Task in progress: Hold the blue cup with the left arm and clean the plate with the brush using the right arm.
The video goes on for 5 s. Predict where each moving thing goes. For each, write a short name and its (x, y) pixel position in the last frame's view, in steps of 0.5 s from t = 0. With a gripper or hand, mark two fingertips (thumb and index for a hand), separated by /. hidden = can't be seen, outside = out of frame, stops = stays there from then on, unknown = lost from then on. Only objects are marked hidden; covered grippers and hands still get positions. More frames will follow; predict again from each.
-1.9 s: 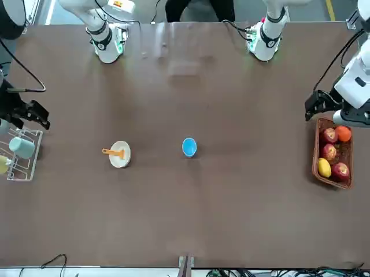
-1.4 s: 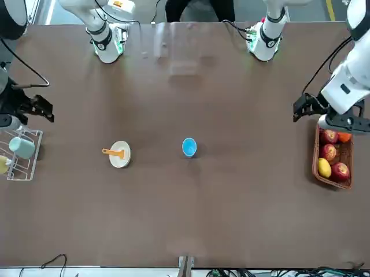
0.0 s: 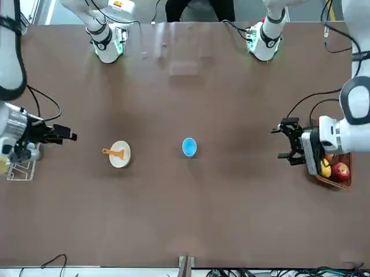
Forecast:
left gripper: (76, 140)/(76, 136) (88, 145)/(88, 141) (96, 149)/(95, 145) (100, 150)/(99, 145) (104, 150)/(103, 145) (108, 150)/(107, 145) (110, 151)/(108, 146) (110, 151)/(109, 146) stops
right gripper: (272, 132)/(278, 156) (252, 138)/(253, 163) (233, 140)/(232, 163) (221, 140)/(220, 163) (212, 141)/(212, 163) (204, 141)/(203, 163) (198, 141)/(198, 163) (196, 140)/(195, 162) (193, 139)/(192, 161) (191, 139)/(191, 161) (189, 139)/(189, 161)

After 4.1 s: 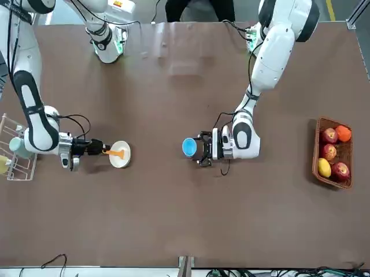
orange-handled brush: (116, 154) (116, 154) (116, 154) (116, 154) (116, 154) (116, 154) (116, 154) (117, 156) (126, 155) (148, 152) (167, 152)
left gripper: (110, 152)/(110, 147) (110, 152)/(109, 148) (109, 153)/(109, 149) (109, 153)/(109, 151) (109, 153)/(109, 151) (108, 154)/(108, 151) (108, 154)/(108, 151) (110, 155)/(110, 153) (120, 154)/(120, 152) (144, 149)/(145, 148) (163, 149)/(165, 147)

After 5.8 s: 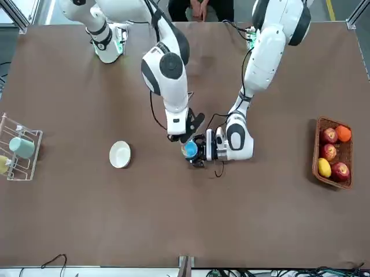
orange-handled brush: (184, 149) (188, 147) (189, 147) (190, 148) (189, 149) (189, 151) (188, 153) (187, 153) (189, 151) (193, 146) (192, 145)
left gripper: (182, 145)/(183, 144) (185, 143)/(187, 142) (187, 143)/(189, 142) (188, 144)/(190, 143) (187, 145)/(189, 144) (186, 147)/(188, 146) (185, 149)/(187, 147) (184, 149)/(186, 148) (187, 145)/(189, 144) (190, 139)/(192, 138) (189, 138)/(191, 138)

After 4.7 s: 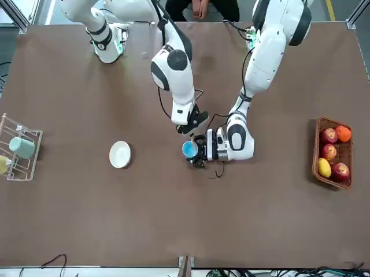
orange-handled brush: (194, 144) (190, 146) (188, 147) (188, 147) (177, 148) (166, 150) (154, 149) (134, 151) (121, 152) (115, 149) (108, 147)
left gripper: (191, 137)/(193, 137) (188, 139)/(190, 138) (185, 140)/(188, 140) (185, 142)/(187, 141) (173, 143)/(175, 142) (162, 144)/(164, 143) (149, 145)/(150, 143) (127, 148)/(128, 146) (112, 148)/(113, 146) (106, 147)/(107, 144) (100, 145)/(100, 142)

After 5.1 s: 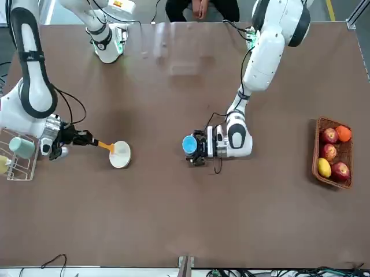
orange-handled brush: (107, 147) (109, 149) (113, 151) (117, 152) (116, 154) stops
left gripper: (98, 145)/(99, 142) (100, 148)/(101, 144) (104, 149)/(105, 146) (109, 151)/(109, 147) (107, 152)/(108, 147) (103, 152)/(105, 147) (92, 154)/(97, 148) (73, 160)/(85, 152) (57, 161)/(75, 154) (40, 142)/(62, 140) (22, 107)/(47, 109)
right gripper: (187, 138)/(186, 159) (189, 137)/(188, 159) (191, 137)/(190, 159) (193, 137)/(193, 159) (196, 138)/(196, 158) (202, 138)/(203, 158) (217, 139)/(219, 161) (243, 143)/(245, 166) (266, 147)/(273, 172) (282, 147)/(296, 169) (289, 143)/(309, 158)
hand on the right: (200, 13)/(201, 20) (200, 13)/(201, 20) (200, 13)/(201, 20) (200, 13)/(201, 20) (200, 13)/(201, 20) (200, 13)/(201, 20) (200, 13)/(201, 20) (200, 13)/(201, 19) (200, 12)/(201, 18) (200, 13)/(201, 19) (217, 15)/(219, 21)

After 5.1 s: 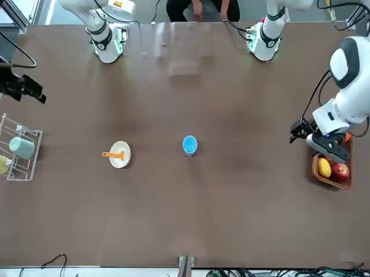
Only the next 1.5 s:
left gripper: (19, 100)/(45, 103) (20, 103)/(46, 105) (21, 107)/(47, 111) (20, 107)/(46, 111)
right gripper: (290, 143)/(311, 156) (302, 127)/(327, 134) (306, 120)/(333, 124) (312, 122)/(337, 126)

